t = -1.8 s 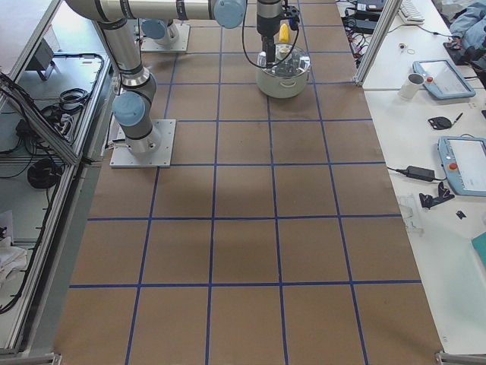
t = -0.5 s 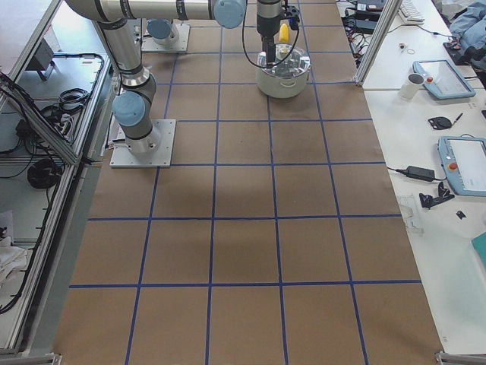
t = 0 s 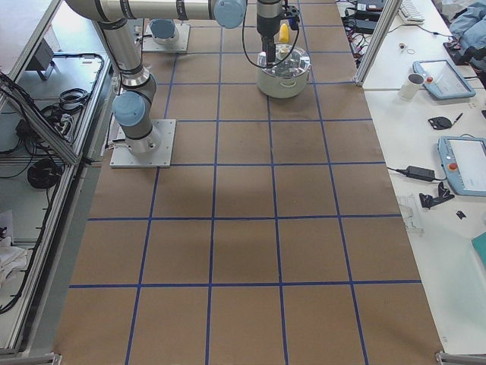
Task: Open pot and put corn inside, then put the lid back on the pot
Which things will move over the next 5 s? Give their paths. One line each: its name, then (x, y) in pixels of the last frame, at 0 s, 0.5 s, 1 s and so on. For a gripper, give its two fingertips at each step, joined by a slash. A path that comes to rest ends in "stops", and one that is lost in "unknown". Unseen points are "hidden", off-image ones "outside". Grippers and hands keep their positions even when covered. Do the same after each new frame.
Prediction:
glass pot lid: (284, 60) (284, 60) (284, 60) (284, 60) (284, 60) (284, 60) (284, 60) (278, 59) (272, 58) (267, 58) (265, 59)
yellow corn cob: (284, 33) (284, 33) (284, 33) (284, 33) (284, 33) (284, 33) (284, 33) (286, 30) (287, 25) stops
robot's left gripper: outside outside (290, 0)/(275, 4) (291, 11)/(276, 13) (292, 18)/(277, 19) (293, 24)/(278, 25) (293, 29)/(278, 31) (292, 32)/(278, 33) (289, 31)/(282, 31) (293, 17)/(285, 18) (291, 14)/(285, 15)
robot's right gripper: (266, 53)/(270, 68) (266, 53)/(270, 68) (270, 52)/(274, 68) (284, 35)/(287, 49) (290, 42)/(291, 56) (288, 48)/(289, 60) (287, 52)/(288, 59) (288, 46)/(289, 53) (282, 42)/(283, 49) (270, 47)/(272, 55) (268, 48)/(270, 56)

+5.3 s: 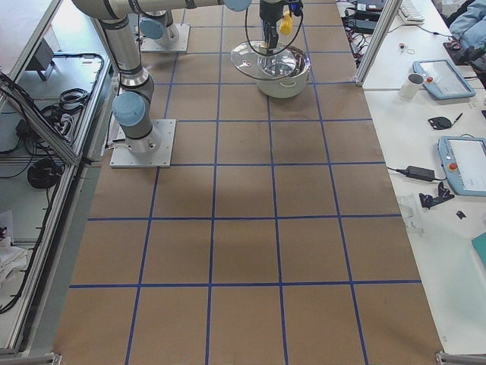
glass pot lid: (264, 59) (263, 59) (263, 59) (264, 59) (266, 59) (270, 58) (274, 56) (279, 51) (282, 51) (283, 54) (283, 57)
yellow corn cob: (286, 23) (288, 37) (288, 49) (287, 59) (286, 66) (284, 67) stops
robot's left gripper: (290, 22)/(284, 23) (292, 38)/(286, 40) (291, 52)/(285, 53) (290, 57)/(284, 58) (290, 58)/(283, 60) (293, 51)/(276, 57) (290, 29)/(274, 35) outside/(275, 6) outside outside outside
robot's right gripper: (268, 48)/(270, 55) (268, 47)/(270, 55) (267, 47)/(270, 55) (268, 47)/(271, 55) (268, 47)/(271, 55) (269, 47)/(271, 54) (277, 45)/(280, 53) (284, 39)/(286, 46) (286, 43)/(287, 50) (287, 45)/(288, 52) (286, 47)/(287, 55)

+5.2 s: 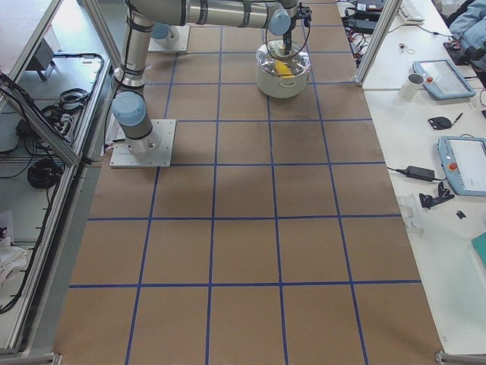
robot's right gripper: (286, 48)/(287, 55) (286, 50)/(287, 57) (285, 52)/(286, 59) (286, 51)/(288, 58) (289, 50)/(290, 57) (288, 51)/(290, 58) (287, 51)/(289, 59) (288, 42)/(291, 56) (287, 42)/(290, 56) (276, 42)/(278, 57) (263, 41)/(265, 56)

